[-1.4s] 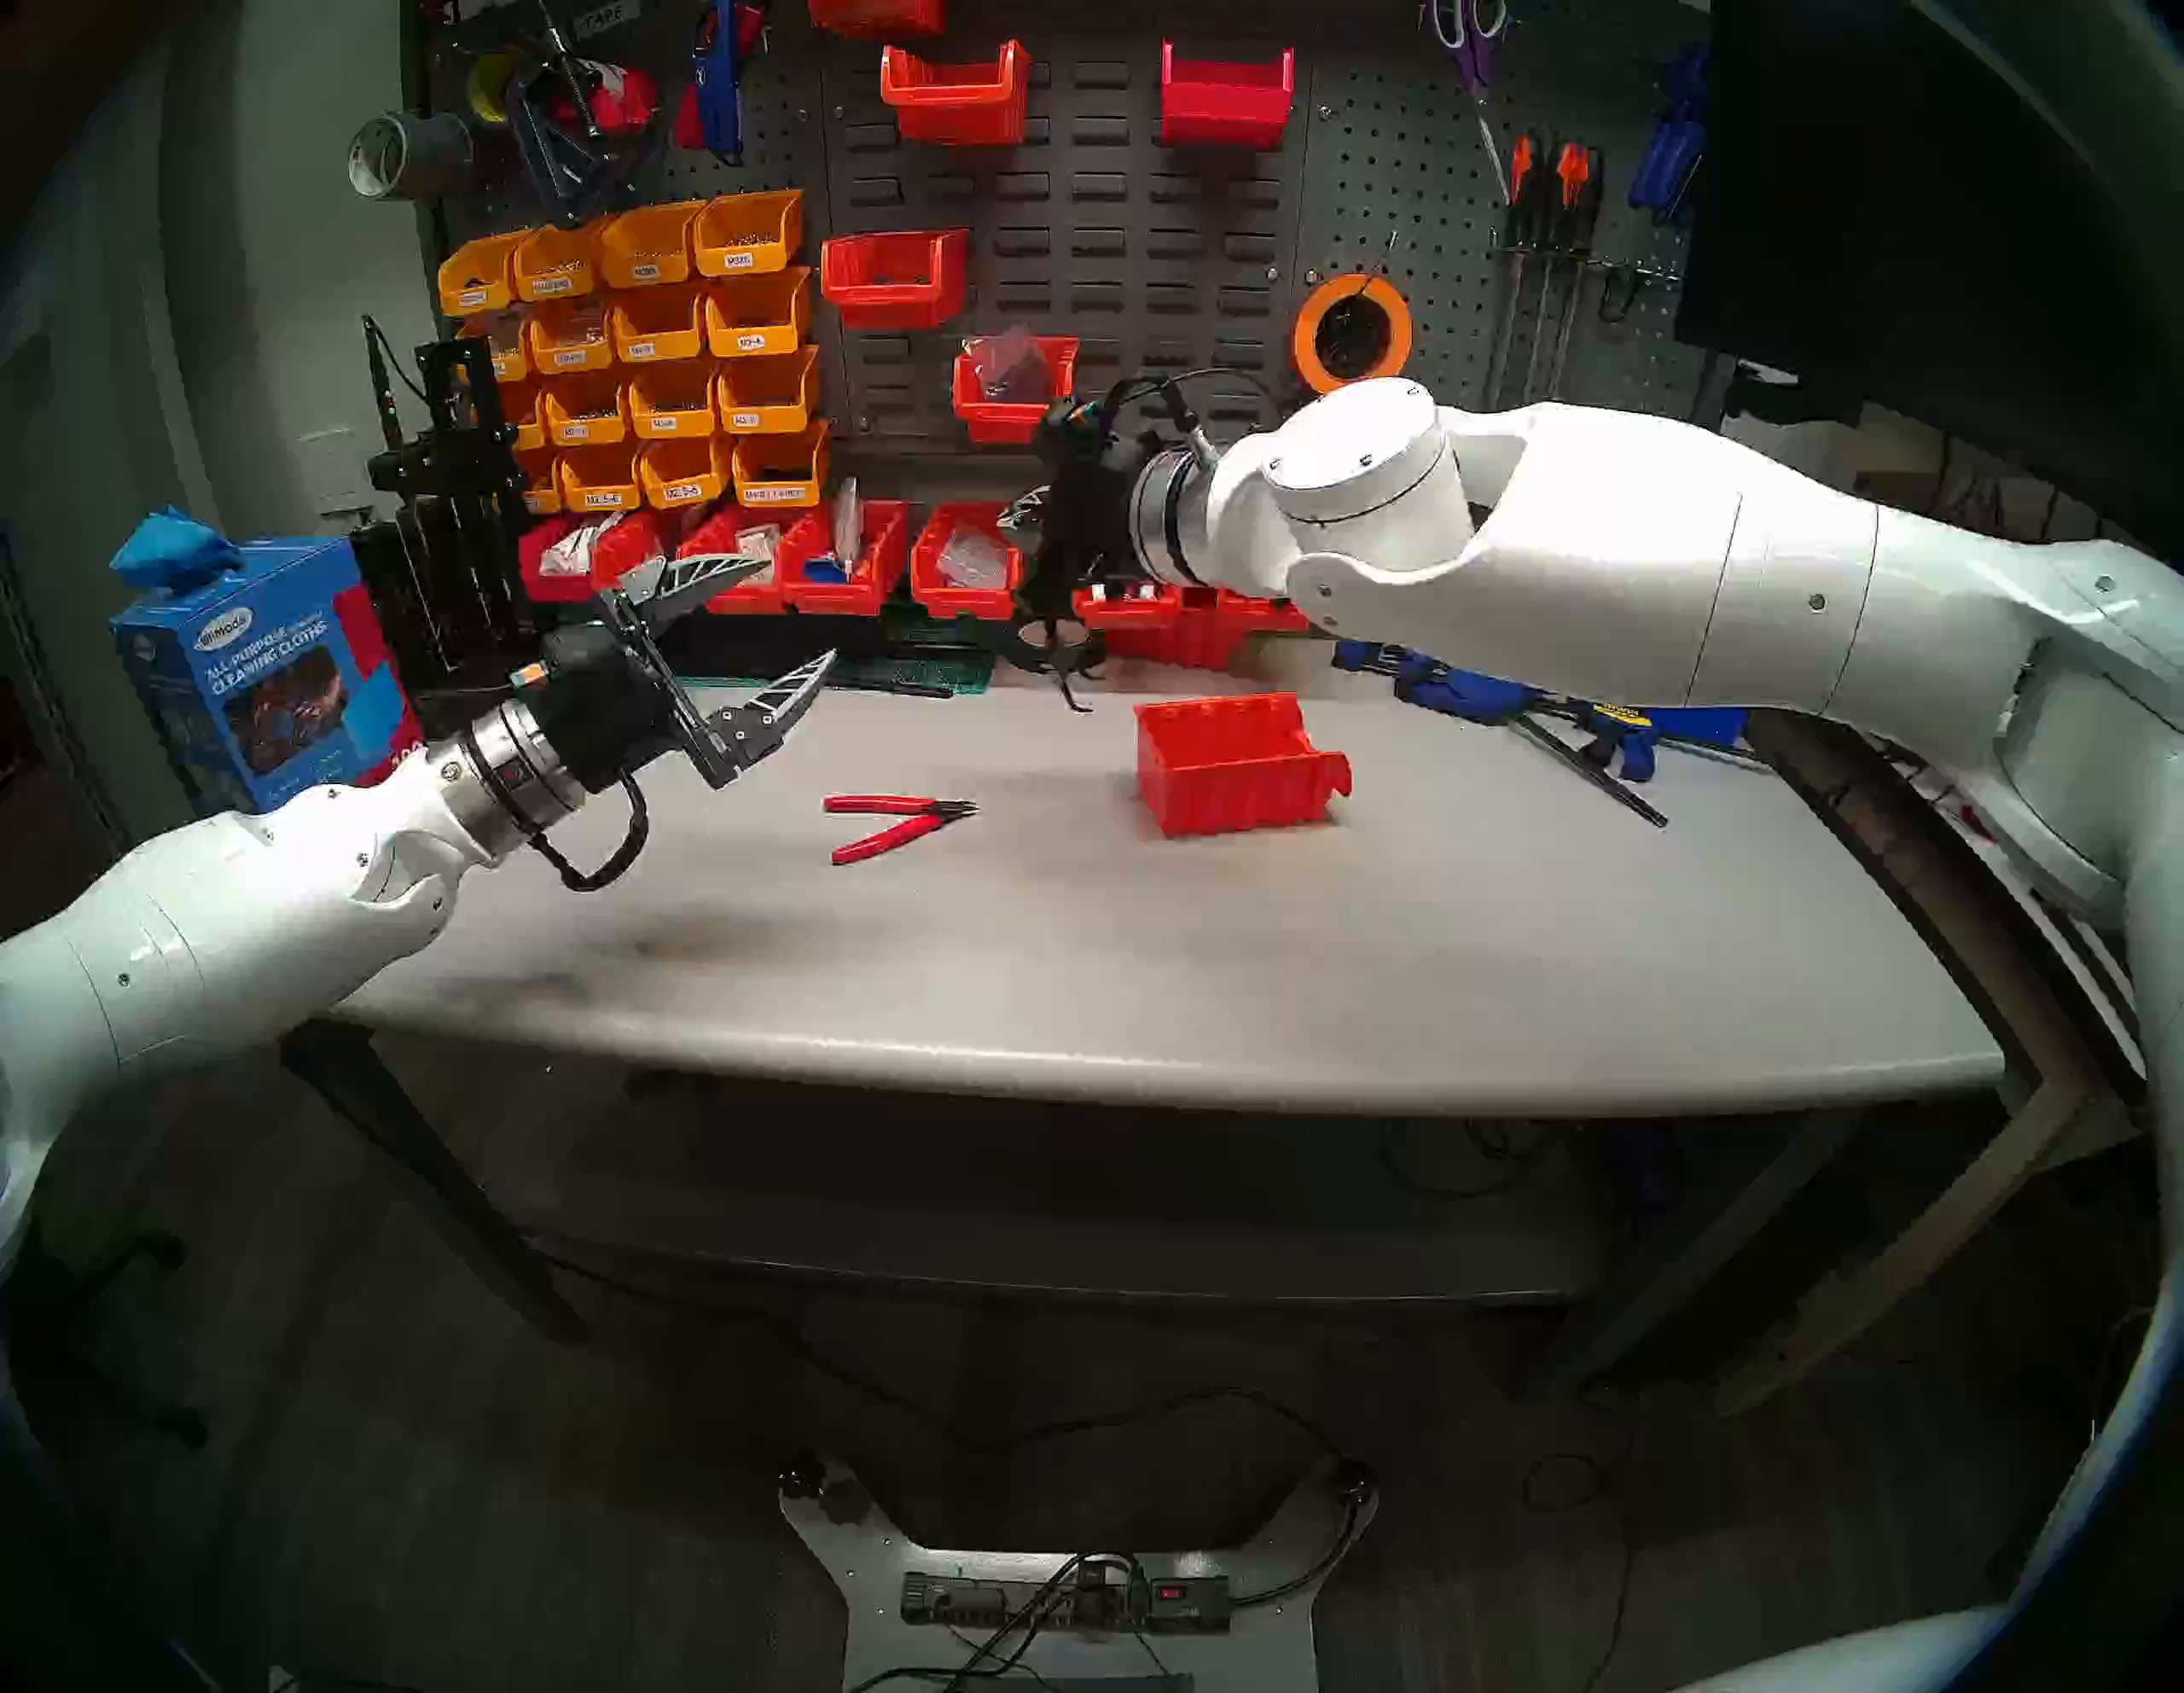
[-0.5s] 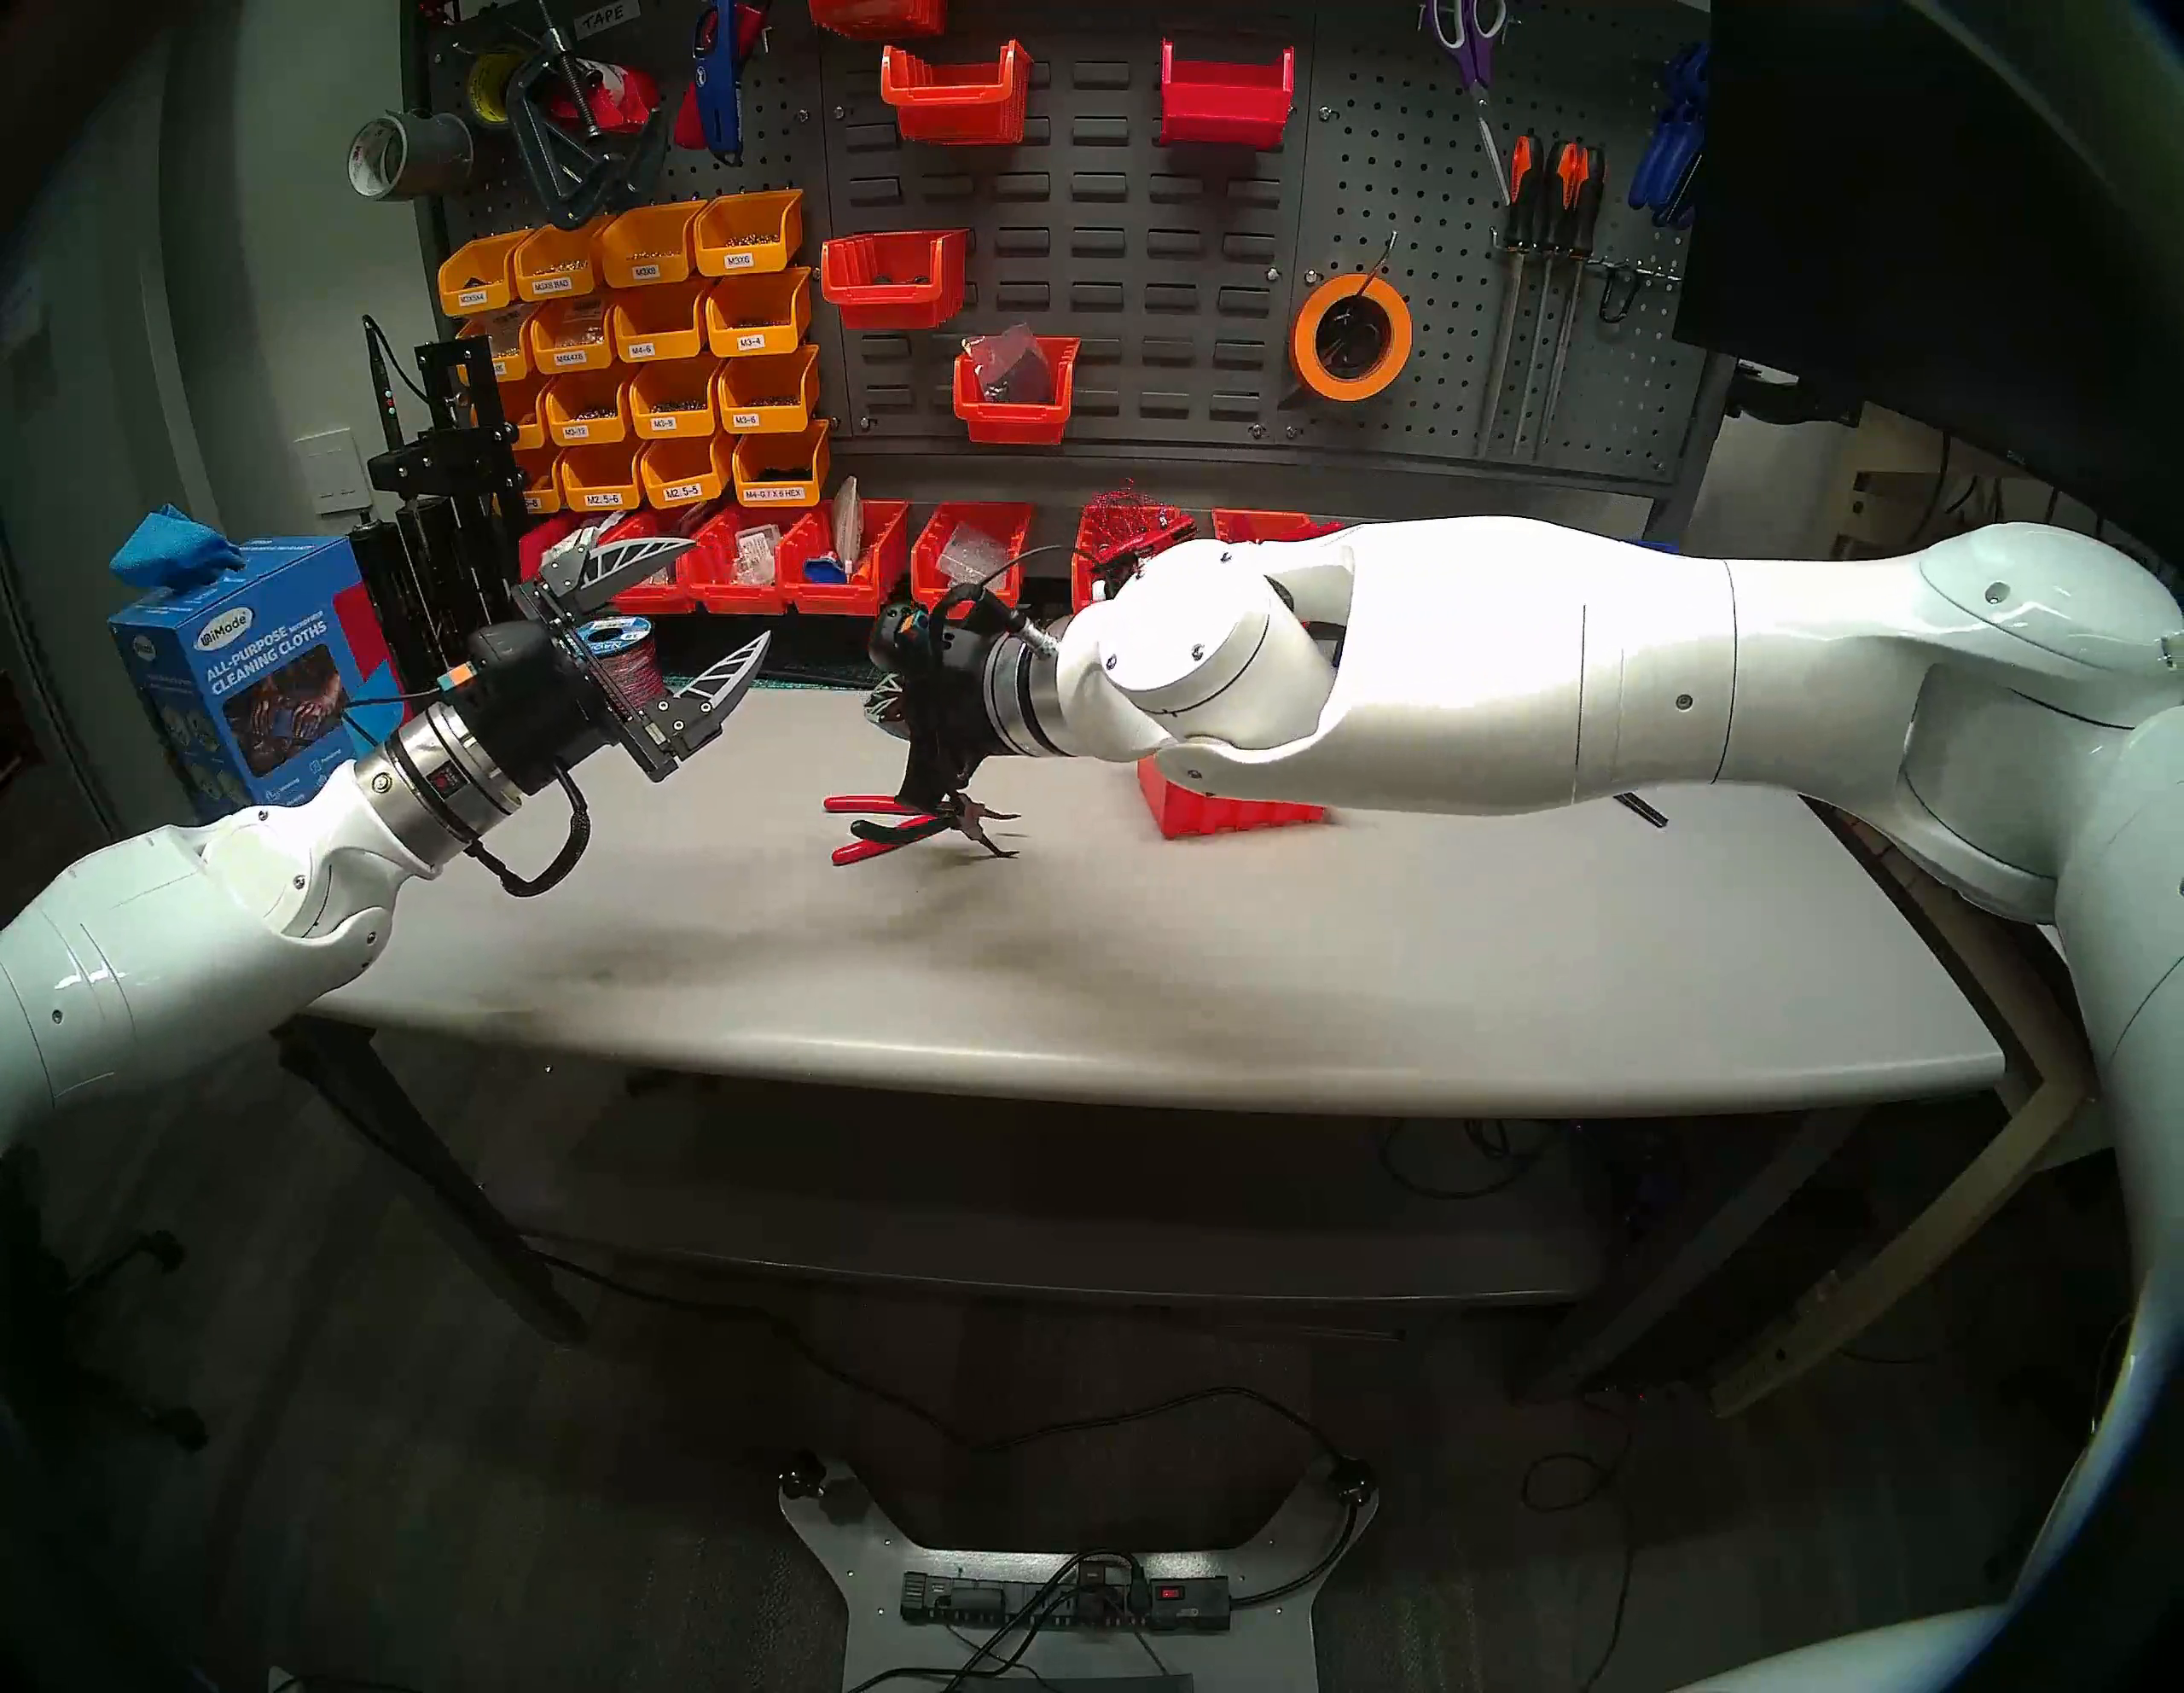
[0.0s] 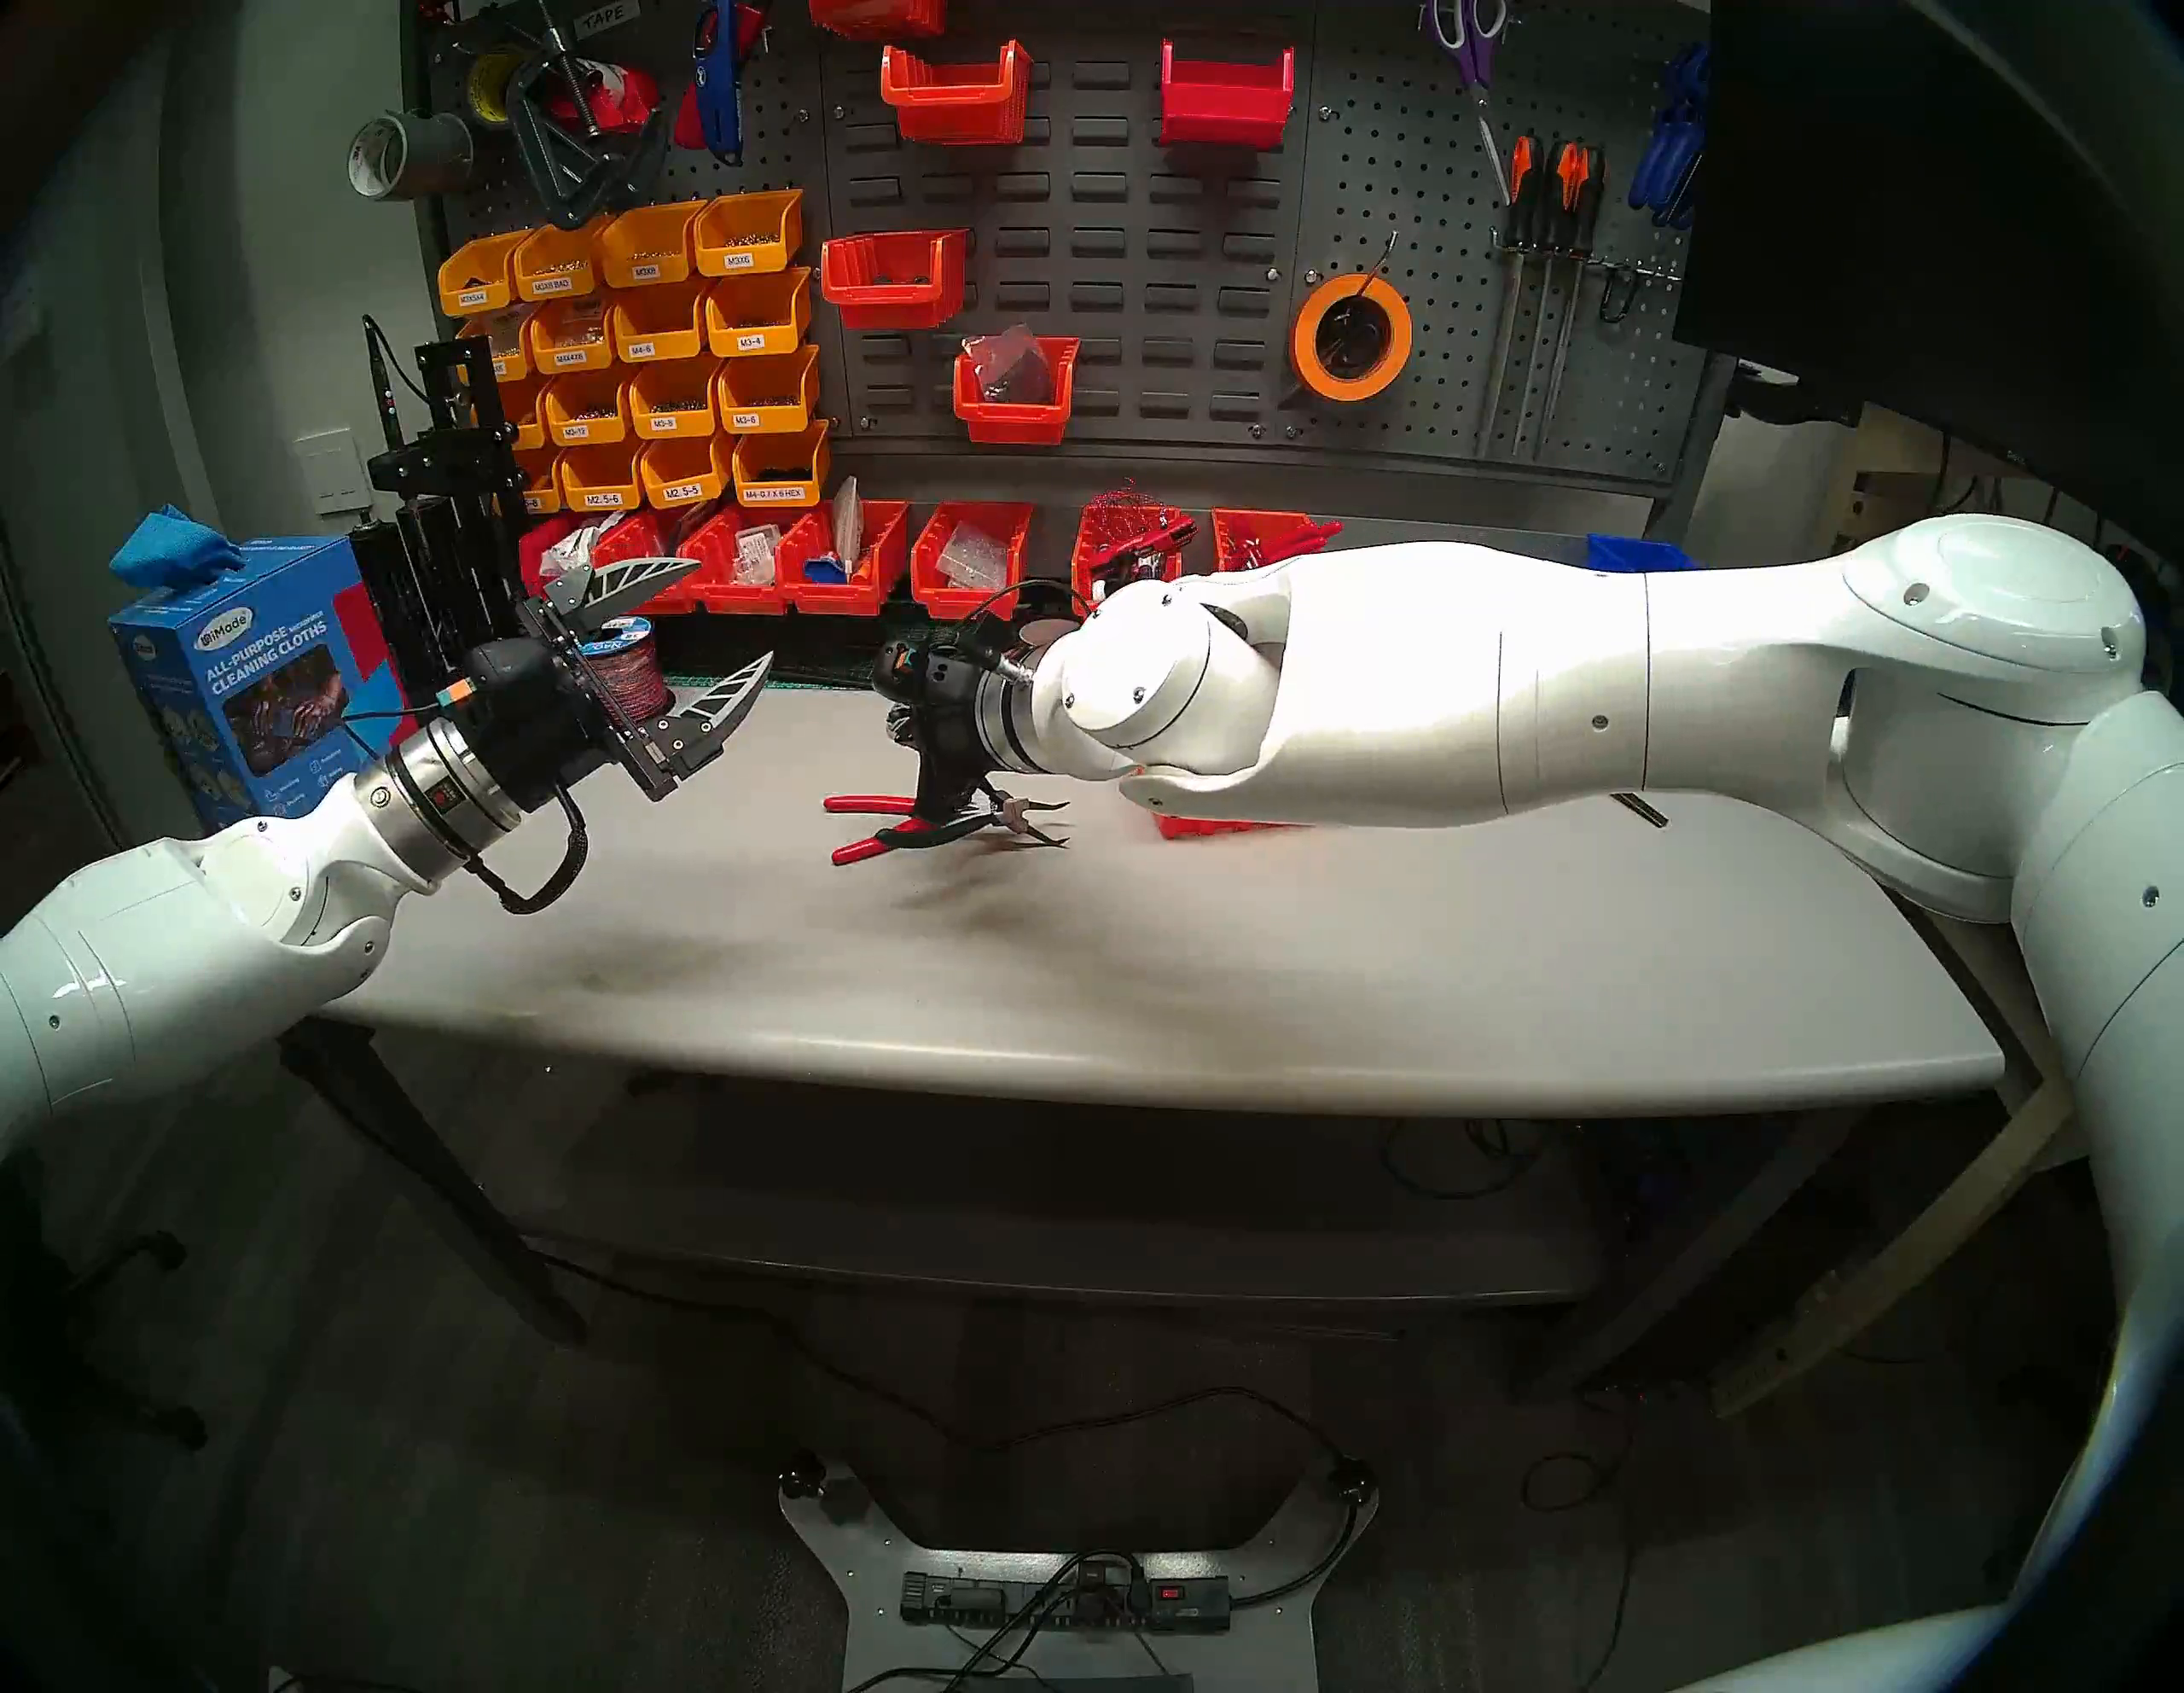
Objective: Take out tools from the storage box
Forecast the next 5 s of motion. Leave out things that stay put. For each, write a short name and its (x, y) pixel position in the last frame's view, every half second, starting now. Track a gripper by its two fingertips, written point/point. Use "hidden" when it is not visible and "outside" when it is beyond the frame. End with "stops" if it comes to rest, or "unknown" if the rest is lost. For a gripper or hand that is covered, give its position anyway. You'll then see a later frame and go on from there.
robot's left gripper: (641, 587)/(712, 679) (647, 597)/(715, 687) (697, 597)/(763, 690) (773, 592)/(834, 692) (867, 611)/(919, 724) (1000, 673)/(1028, 803) (1142, 819)/(1132, 950) (1225, 837)/(1203, 955) (1223, 747)/(1202, 852) (1215, 716)/(1187, 818) (1204, 691)/(1168, 790)
robot's right gripper: (918, 715)/(917, 720) (916, 673)/(881, 770) (954, 621)/(911, 716) (1094, 513)/(1036, 600) (1312, 443)/(1237, 514) (1484, 444)/(1396, 501) (1588, 458)/(1490, 503) (1632, 466)/(1529, 506) (1661, 464)/(1554, 502) (1674, 461)/(1565, 499) (1679, 461)/(1570, 499)

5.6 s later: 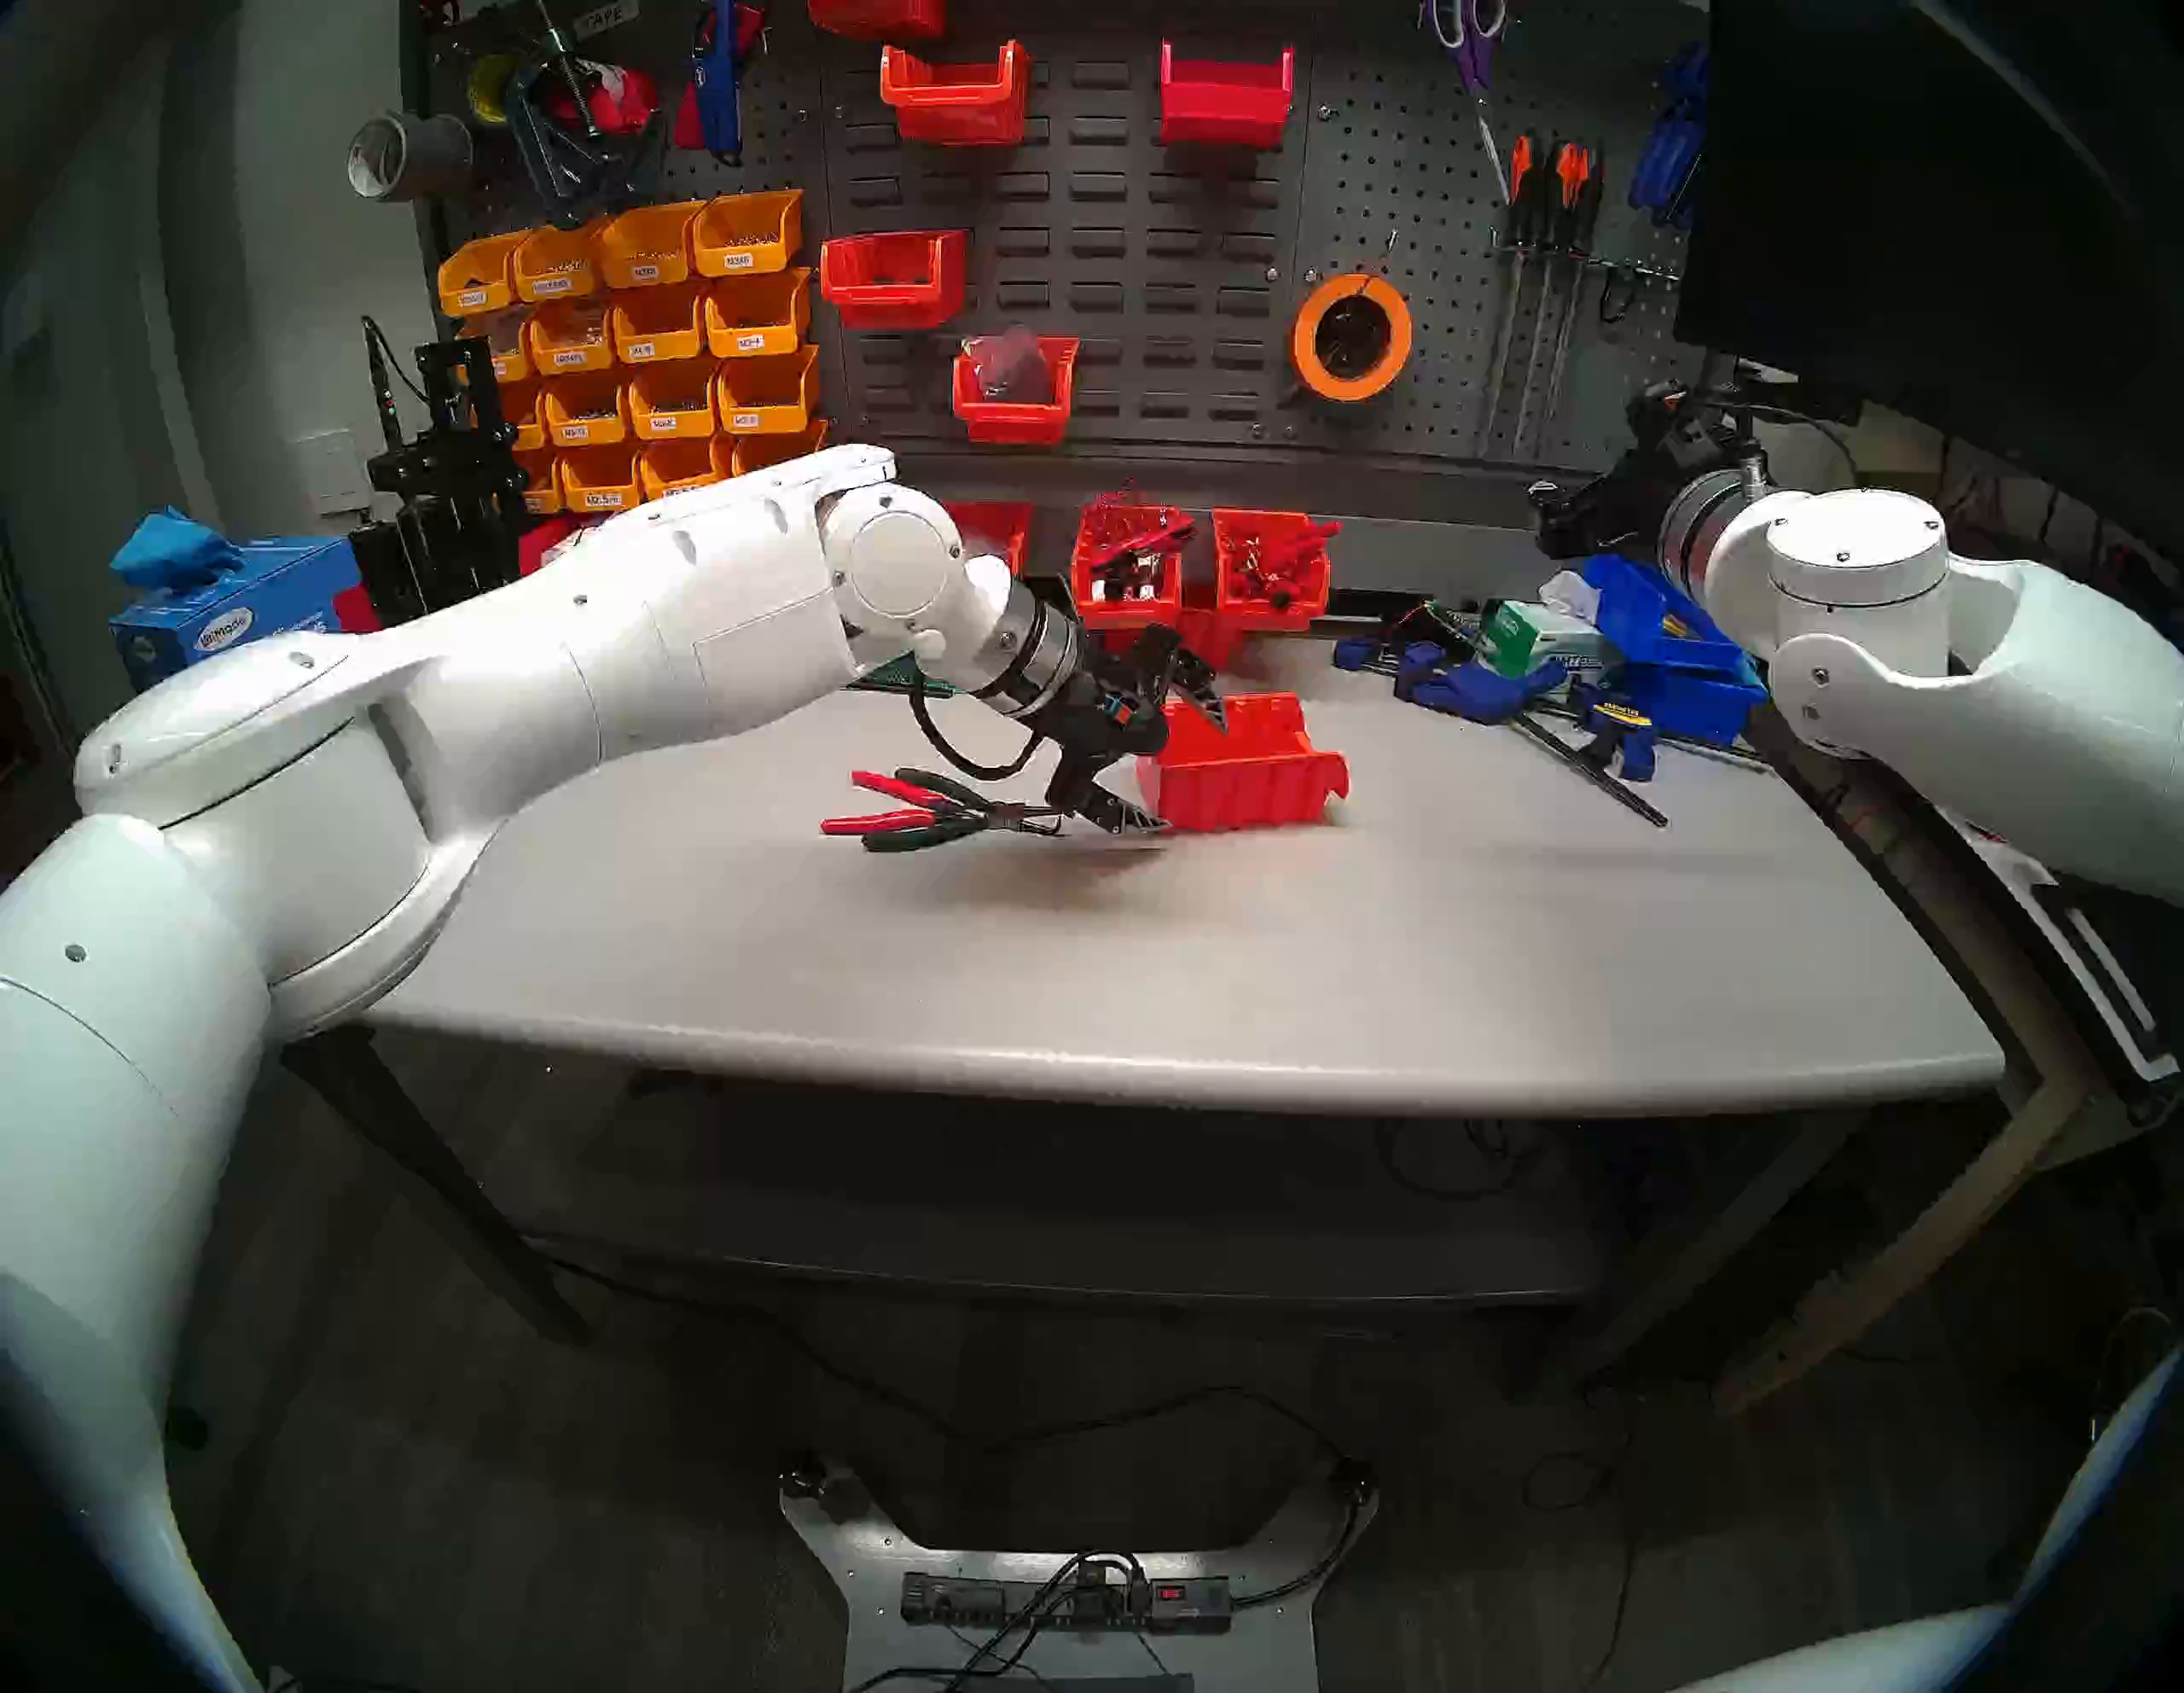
red storage box: (1235, 765) (1235, 765) (1237, 761) (1244, 742) (1238, 698) (1141, 580) (907, 581) (802, 654) (698, 727) (635, 773) (635, 776)
robot's left gripper: (1198, 707)/(1142, 795) (1193, 732)/(1125, 810) (1164, 727)/(1102, 786) (1135, 768)/(1123, 778) (1172, 752)/(1168, 755) (1069, 627)/(1068, 631) (842, 642)/(842, 646) (684, 728)/(683, 731) (610, 752)/(608, 755) (571, 789)/(539, 865) (624, 735)/(590, 828)

